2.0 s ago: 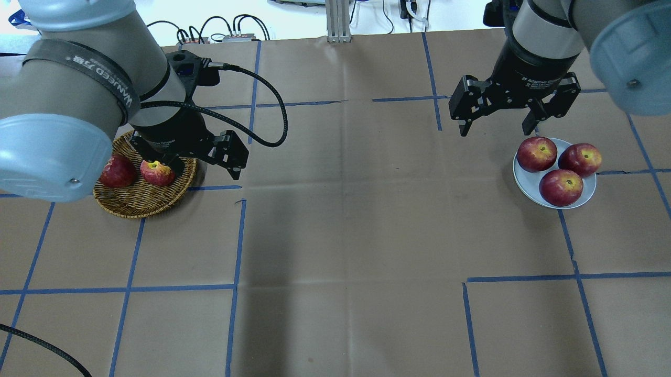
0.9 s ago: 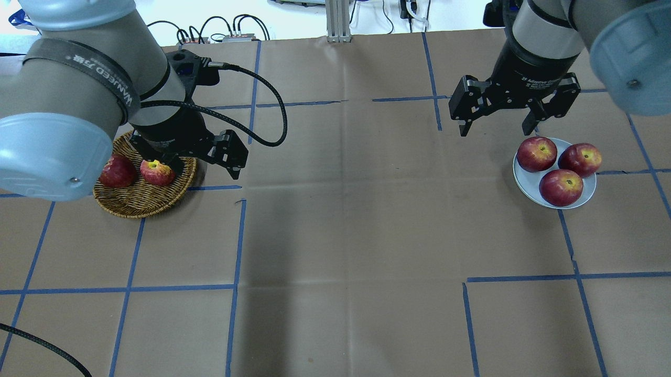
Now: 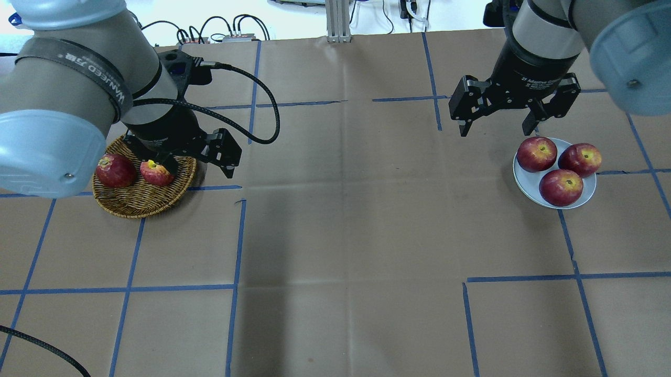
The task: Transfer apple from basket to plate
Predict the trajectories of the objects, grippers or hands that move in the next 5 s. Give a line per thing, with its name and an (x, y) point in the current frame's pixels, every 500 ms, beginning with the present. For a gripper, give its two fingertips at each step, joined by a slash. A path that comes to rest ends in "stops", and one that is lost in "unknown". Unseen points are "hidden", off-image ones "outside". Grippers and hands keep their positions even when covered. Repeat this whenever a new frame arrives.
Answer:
red and yellow apple: (157, 172) (157, 172) (157, 172) (157, 172) (159, 170) (163, 161) (168, 153) (229, 154) (319, 160) (340, 168) (346, 172)
robot's left gripper: (177, 169)/(228, 172) (147, 165)/(193, 174) (128, 154)/(164, 165) (139, 157)/(170, 168) (145, 162)/(175, 173) (146, 170)/(174, 180) (153, 161)/(173, 166) (222, 148)/(244, 149) (307, 164)/(329, 163) (334, 175)/(354, 175) (334, 179)/(358, 179)

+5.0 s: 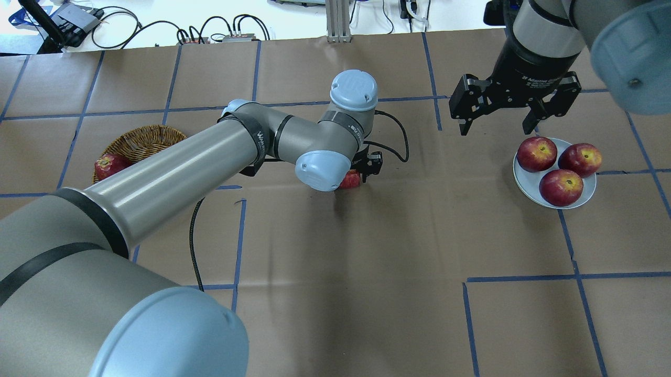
red and yellow apple: (346, 172) (346, 172) (346, 172) (346, 172) (346, 172) (346, 172) (346, 172) (346, 171) (347, 162) (349, 151) (411, 128)
robot's left gripper: (332, 179)/(359, 178) (327, 168)/(363, 167) (282, 140)/(327, 141) (188, 140)/(241, 147) (155, 166)/(211, 175) (130, 167)/(186, 172) (128, 166)/(183, 172) (131, 166)/(186, 171) (121, 174)/(179, 179) (114, 181)/(174, 187) (119, 187)/(177, 192)
robot's right gripper: (465, 130)/(523, 130) (464, 130)/(522, 130) (464, 129)/(522, 129) (451, 123)/(507, 123) (395, 126)/(444, 128) (337, 143)/(380, 146) (323, 159)/(362, 161) (329, 167)/(365, 168) (333, 171)/(364, 172) (339, 149)/(362, 150) (390, 121)/(416, 120)

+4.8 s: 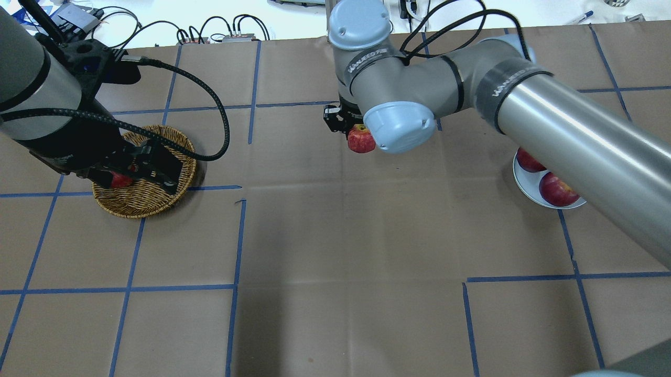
red and yellow apple: (362, 137) (462, 119) (567, 131) (577, 138) (583, 144) (579, 146) (575, 148) (572, 151) stops
robot's left gripper: (113, 182)/(173, 188) (124, 191)/(181, 196) (131, 173)/(186, 181) (135, 157)/(189, 167) stops
robot's right gripper: (353, 134)/(378, 135) (443, 116)/(470, 114) (545, 133)/(571, 127) (570, 147)/(594, 141) (567, 146)/(590, 140) (563, 146)/(585, 141) (559, 148)/(582, 143) (558, 141)/(596, 132) (550, 112)/(592, 101) (503, 111)/(553, 105) (471, 127)/(527, 124)

